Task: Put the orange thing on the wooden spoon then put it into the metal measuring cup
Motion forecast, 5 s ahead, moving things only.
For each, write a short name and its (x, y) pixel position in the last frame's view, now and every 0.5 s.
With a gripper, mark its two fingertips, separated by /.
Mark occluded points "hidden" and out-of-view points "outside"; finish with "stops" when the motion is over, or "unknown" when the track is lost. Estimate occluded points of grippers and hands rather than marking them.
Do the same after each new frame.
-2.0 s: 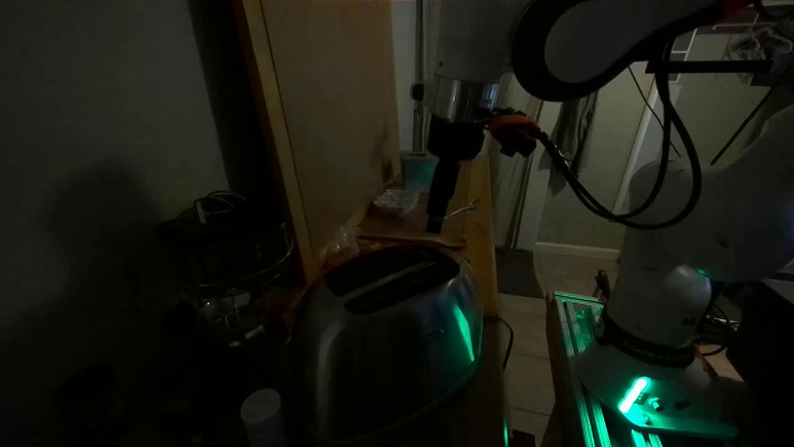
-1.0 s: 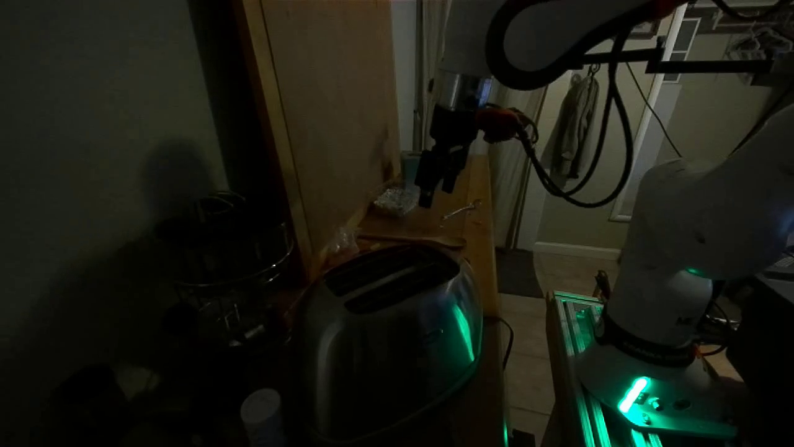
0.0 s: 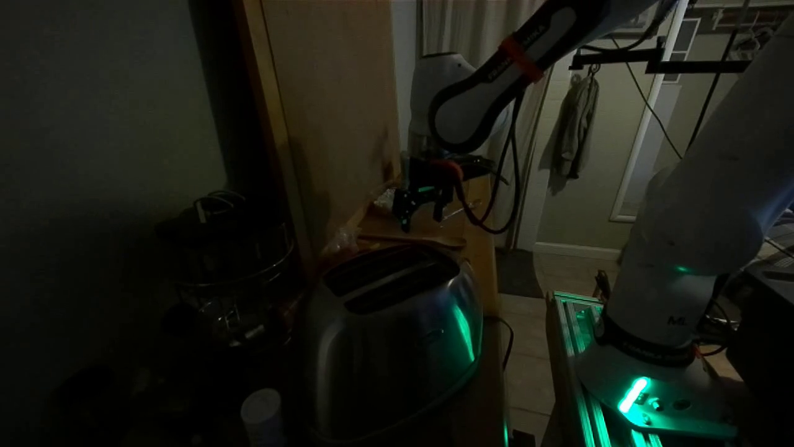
gripper: (435, 220)/(406, 230) (436, 229)/(407, 238) (422, 238)/(400, 242) (418, 240)/(398, 244) (412, 244)/(400, 246) (406, 245)/(404, 245) (411, 241)/(409, 241) (427, 235)/(426, 236) (443, 228)/(442, 229) (452, 229)/(450, 230) (456, 229)/(449, 233)

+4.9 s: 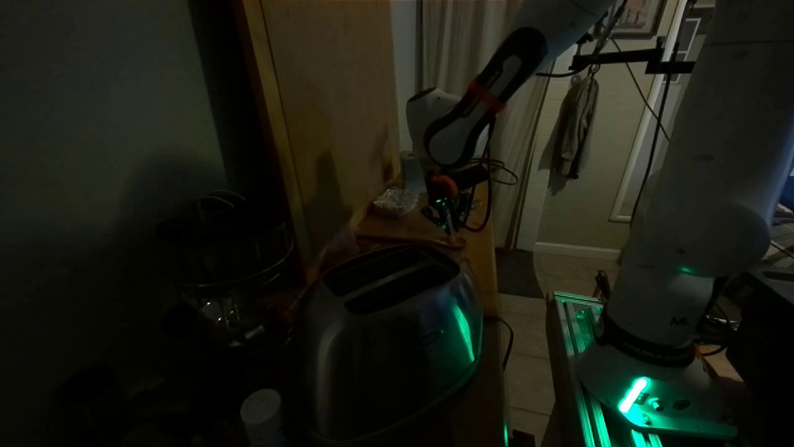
gripper: (455, 229)/(449, 232) (458, 230)/(447, 235) (446, 221)/(421, 230) (426, 219)/(402, 231) (424, 218)/(404, 233) (418, 222)/(404, 238) (409, 222)/(397, 238) (404, 229)/(395, 241) (398, 235)/(395, 239) (396, 235)/(395, 238) (392, 232)/(391, 235)

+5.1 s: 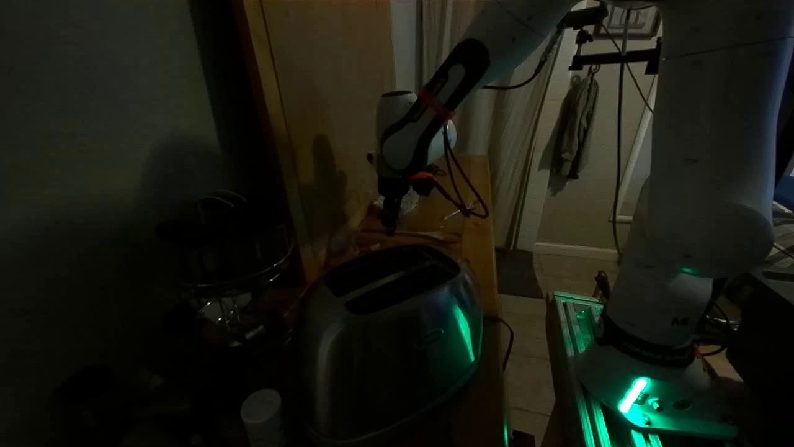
wooden spoon: (411, 233) (415, 225) (423, 219) (422, 210) (419, 213) (415, 215) (402, 218) (387, 221) (369, 225) (354, 227) (345, 226)
gripper: (392, 231)/(390, 234) (395, 225)/(395, 228) (405, 221)/(406, 223) (403, 213)/(404, 215) (401, 215)/(402, 218) (398, 217)/(400, 220) (385, 223)/(387, 226) (370, 223)/(373, 226) (354, 226)/(356, 229) (338, 224)/(341, 227) (330, 221)/(332, 224)

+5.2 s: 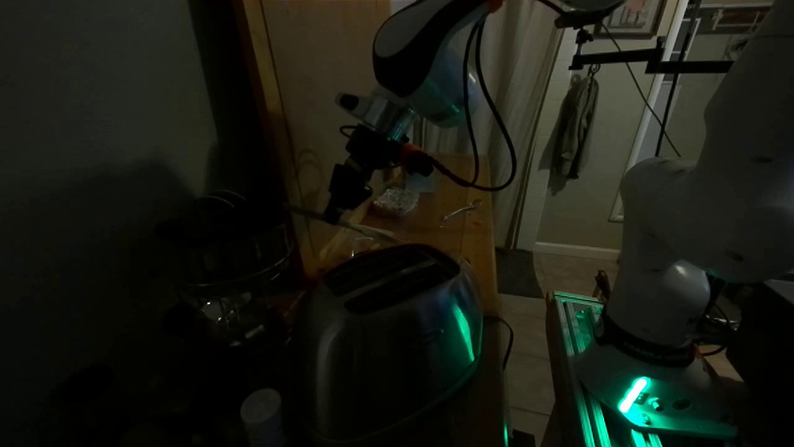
wooden spoon: (342, 225) (337, 222) (331, 220) (321, 218) (311, 217) (314, 216) (316, 214) (318, 212) (318, 206) (318, 201) (343, 194)
gripper: (329, 220)/(331, 223) (326, 217)/(327, 220) (319, 215)/(321, 218) (309, 213)/(311, 216) (301, 211)/(303, 215) (299, 211)/(300, 214) (305, 208)/(307, 211) (307, 208)/(310, 210) (303, 211)/(306, 214) (302, 198)/(304, 201) (320, 195)/(323, 198)

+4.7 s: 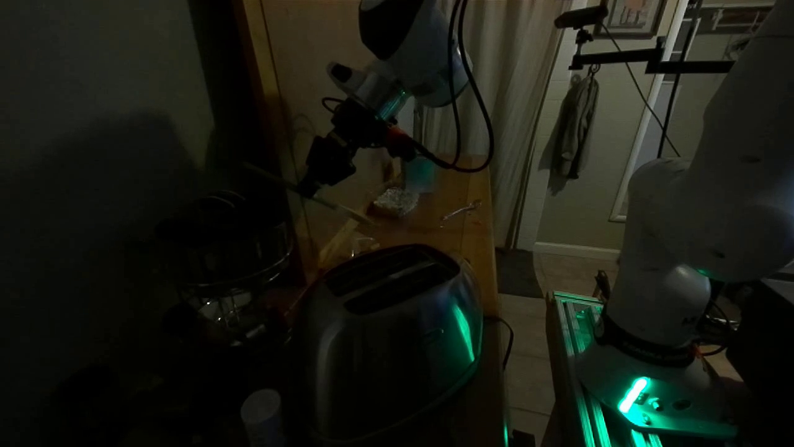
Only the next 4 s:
wooden spoon: (318, 199) (356, 192) (392, 187) (413, 191) (425, 198) (433, 211) (433, 223) (432, 229) (431, 234)
gripper: (303, 193)/(306, 197) (334, 193)/(336, 197) (378, 188)/(380, 191) (393, 194)/(394, 197) (411, 199)/(412, 202) (418, 214)/(418, 217) (418, 225)/(418, 227) (421, 234)/(421, 238) (413, 225)/(414, 237)

